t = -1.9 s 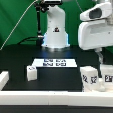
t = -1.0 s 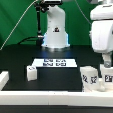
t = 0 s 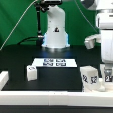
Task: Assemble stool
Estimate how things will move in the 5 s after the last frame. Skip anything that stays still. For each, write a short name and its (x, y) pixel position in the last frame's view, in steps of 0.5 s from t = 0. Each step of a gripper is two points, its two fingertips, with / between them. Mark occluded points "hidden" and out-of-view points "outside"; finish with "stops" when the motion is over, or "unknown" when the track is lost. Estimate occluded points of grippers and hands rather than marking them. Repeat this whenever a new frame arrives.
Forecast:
white stool leg: (90, 78) (89, 77) (89, 77) (88, 77) (88, 77) (89, 77) (89, 76) (88, 76) (88, 75) (87, 75) (87, 75)
round white stool seat: (99, 88) (98, 88) (98, 88) (98, 88) (98, 88) (99, 88) (98, 87) (98, 87) (97, 86) (97, 85) (97, 85)
gripper: (108, 74)/(108, 68) (107, 72)/(108, 69) (103, 71)/(110, 69) (103, 71)/outside (103, 70)/outside (107, 69)/outside (109, 69)/outside (112, 69)/outside outside outside (111, 61)/(112, 65)

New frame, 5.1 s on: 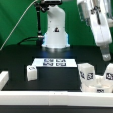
gripper: (107, 58)/(109, 61) (104, 55)/(106, 58) (82, 56)/(91, 59) (58, 57)/(67, 58) (52, 62)/(69, 62) (47, 62)/(67, 60) (40, 66)/(60, 65) (37, 67)/(57, 66) (18, 70)/(37, 70) (20, 70)/(40, 69) (22, 69)/(41, 68)

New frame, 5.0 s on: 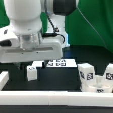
white stool leg: (32, 73) (32, 73) (32, 73) (32, 73) (33, 72) (44, 65) (49, 61) (53, 61) (58, 58) (67, 57) (72, 56)
white stool leg: (87, 75) (87, 75) (87, 75) (87, 75) (87, 75) (87, 75) (88, 75) (89, 76) stops
gripper: (22, 69)/(41, 68) (24, 71)/(42, 71) (24, 73)/(42, 72) (23, 74)/(41, 73) (28, 74)/(37, 73) (38, 65)/(48, 65) (45, 59)/(54, 60) (49, 55)/(59, 56) (54, 54)/(64, 55) (62, 51)/(72, 51) (67, 50)/(77, 49)

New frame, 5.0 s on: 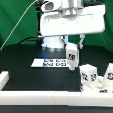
white stool leg: (72, 56) (85, 54) (89, 56) (92, 57) (95, 59) (95, 61) (95, 63) (94, 64) (93, 66) (91, 66) (90, 67)
white stool leg: (89, 76) (89, 76) (90, 76) (90, 76) (90, 76) (89, 76) (89, 76) (89, 76) (88, 76) (87, 76) (87, 76)
round white stool seat: (97, 86) (97, 86) (97, 86) (97, 86) (97, 86) (97, 86) (97, 86) (97, 86) (96, 85) (94, 86) (95, 86)
gripper: (67, 50)/(77, 49) (80, 48)/(90, 47) (88, 50)/(99, 48) (89, 50)/(100, 48) (90, 52)/(100, 50) (90, 54)/(100, 53) (89, 56)/(99, 55) (90, 58)/(100, 57) (89, 59)/(99, 58) (86, 60)/(96, 59) (81, 59)/(101, 57)

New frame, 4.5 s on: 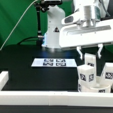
white stool leg: (91, 66) (90, 67) (89, 68) stops
gripper: (86, 60)/(96, 59) (81, 59)/(101, 57) (80, 54)/(100, 52) (81, 53)/(102, 51) (81, 55)/(101, 52) (80, 53)/(100, 51) (81, 55)/(99, 52) (82, 56)/(96, 52) (83, 57)/(92, 52) (86, 60)/(93, 55) (86, 64)/(93, 59)

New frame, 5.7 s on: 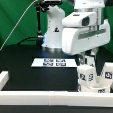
white stool leg: (89, 68) (91, 68) (93, 68) (96, 68) (99, 69) (102, 70) stops
white stool leg: (87, 76) (87, 76) (87, 76) (86, 75) (84, 74) (83, 73) stops
white stool leg: (107, 74) (108, 75) (108, 75) (108, 76) (106, 76) (105, 77) stops
round white stool seat: (94, 85) (95, 86) (96, 86) stops
gripper: (85, 63)/(91, 60) (86, 63)/(96, 62) (88, 62)/(98, 62) (91, 62)/(100, 63) (97, 62)/(102, 63) (98, 59)/(106, 62) (97, 57)/(112, 58) (94, 58)/outside (95, 59)/outside (97, 59)/outside (98, 61)/(111, 57)

